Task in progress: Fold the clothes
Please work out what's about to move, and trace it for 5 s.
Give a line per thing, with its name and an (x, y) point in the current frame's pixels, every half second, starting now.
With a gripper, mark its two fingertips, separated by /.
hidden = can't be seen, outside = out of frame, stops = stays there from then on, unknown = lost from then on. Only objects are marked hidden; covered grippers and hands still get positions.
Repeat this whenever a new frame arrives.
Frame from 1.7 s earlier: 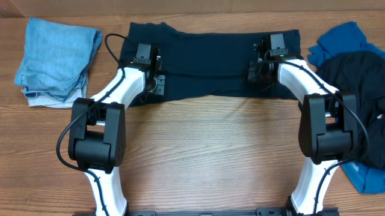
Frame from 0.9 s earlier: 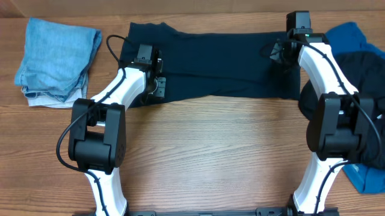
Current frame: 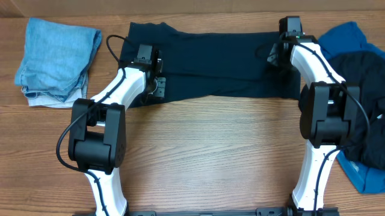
dark navy shirt: (209, 65) (209, 65) (209, 65) (206, 66) (199, 72) stops
robot's left gripper: (150, 93)/(158, 93) (150, 92)/(158, 93) (143, 73)/(149, 73) (137, 85)/(140, 85) (123, 94)/(127, 93) (126, 38)/(141, 35) (112, 22)/(133, 19) (114, 37)/(134, 35) (113, 37)/(133, 35) (105, 39)/(122, 36) (106, 30)/(121, 27)
robot's right gripper: (281, 63)/(281, 63) (280, 50)/(294, 56) (283, 60)/(283, 60) (281, 83)/(281, 83) (273, 88)/(280, 90) (268, 47)/(289, 54) (279, 11)/(303, 18) (272, 39)/(293, 44) (274, 39)/(292, 43) (278, 43)/(288, 45) (282, 44)/(285, 45)

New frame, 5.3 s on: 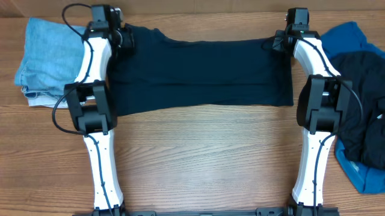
dark navy shirt: (199, 73) (199, 73) (199, 73) (199, 73) (199, 73) (199, 73) (199, 73) (199, 73) (199, 74) (198, 80) (197, 83)
robot's left gripper: (119, 40)/(134, 37) (121, 36)/(135, 35) (121, 33)/(134, 33) (121, 33)/(133, 34) (123, 35)/(134, 35) (131, 35)/(131, 35) (130, 32)/(130, 32) (129, 29)/(129, 29) (127, 46)/(127, 46) (121, 54)/(121, 54) (124, 60)/(124, 60)
robot's right gripper: (282, 44)/(285, 45) (282, 45)/(285, 45) (282, 45)/(285, 45) (282, 45)/(284, 45) (282, 45)/(284, 45) (283, 45)/(283, 45) (282, 44)/(282, 44) (282, 35)/(282, 35) (285, 41)/(285, 41) (286, 58)/(286, 58) (285, 75)/(285, 75)

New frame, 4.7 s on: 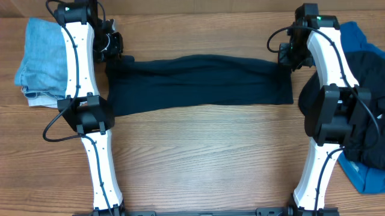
dark navy shirt: (197, 83) (196, 83) (197, 87) (197, 90) stops
robot's left gripper: (122, 60)/(122, 60) (129, 55)/(129, 55) (128, 87)/(128, 87) (119, 93)/(119, 93) (107, 100)/(123, 96) (123, 70)/(123, 70) (153, 94)/(154, 94) (144, 93)/(150, 93) (136, 92)/(158, 92) (147, 91)/(147, 91) (147, 90)/(149, 90)
robot's right gripper: (286, 67)/(286, 67) (285, 73)/(285, 73) (285, 73)/(285, 73) (283, 90)/(283, 90) (282, 92)/(293, 93) (276, 70)/(280, 71) (238, 77)/(239, 77) (195, 82)/(205, 72) (197, 87)/(200, 80) (193, 87)/(196, 80) (199, 95)/(199, 95)

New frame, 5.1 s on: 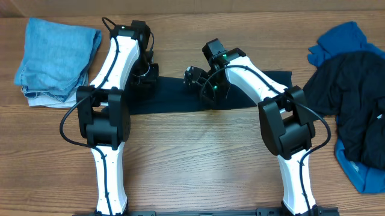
dark navy shirt: (198, 93) (197, 95) (197, 95) (197, 95) (198, 95) (200, 94) (203, 92) (206, 89) (208, 88) (203, 88) (196, 88)
robot's left gripper: (147, 89)/(149, 89) (144, 85)/(146, 85) (138, 85)/(140, 85) (137, 85)/(140, 85) (130, 85)/(132, 85) (128, 84)/(130, 84) (128, 86)/(128, 86) (118, 83)/(119, 83) (130, 66)/(135, 65) (137, 92)/(140, 91) (124, 90)/(128, 90)
robot's right gripper: (201, 101)/(201, 101) (197, 101)/(197, 101) (199, 102)/(200, 101) (198, 107)/(202, 102) (208, 82)/(212, 81) (252, 90)/(252, 90) (260, 89)/(261, 89) (262, 84)/(268, 84) (262, 74)/(275, 75) (270, 82)/(283, 84) (269, 85)/(282, 86)

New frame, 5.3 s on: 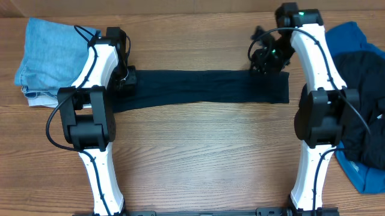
robot's left gripper: (121, 91)/(128, 90) (118, 90)/(128, 88) (117, 90)/(128, 88) (116, 90)/(128, 88) (116, 90)/(128, 88) (115, 90)/(128, 88) (115, 90)/(128, 88) (115, 90)/(128, 88) (114, 86)/(130, 84) (149, 62)/(152, 62) (140, 65)/(145, 64)
robot's right gripper: (249, 75)/(257, 72) (205, 90)/(211, 77) (195, 94)/(197, 87) (200, 92)/(202, 88) (198, 100)/(198, 99) (226, 75)/(235, 70) (272, 85)/(288, 88) (277, 89)/(286, 90) (276, 88)/(283, 88) (278, 88)/(279, 88) (278, 73)/(279, 73)

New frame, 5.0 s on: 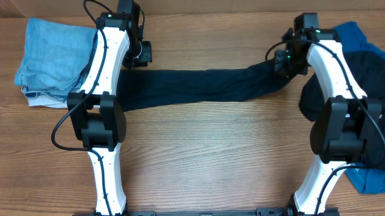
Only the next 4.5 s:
dark navy shirt: (196, 86) (176, 87) (170, 88) (166, 88) (163, 88) (163, 88) (161, 88) stops
robot's left gripper: (140, 65)/(145, 64) (128, 66)/(133, 65) (127, 67)/(133, 66) (127, 67)/(134, 66) (122, 68)/(138, 65) (141, 67)/(141, 67) (178, 80)/(179, 80) (170, 84)/(187, 83) stops
robot's right gripper: (278, 73)/(279, 73) (221, 77)/(221, 77) (199, 73)/(199, 73) (184, 78)/(185, 78) (163, 88)/(180, 77) (219, 78)/(236, 75) (217, 76)/(232, 73) (215, 86)/(232, 83) (203, 85)/(217, 82) (206, 84)/(219, 82)

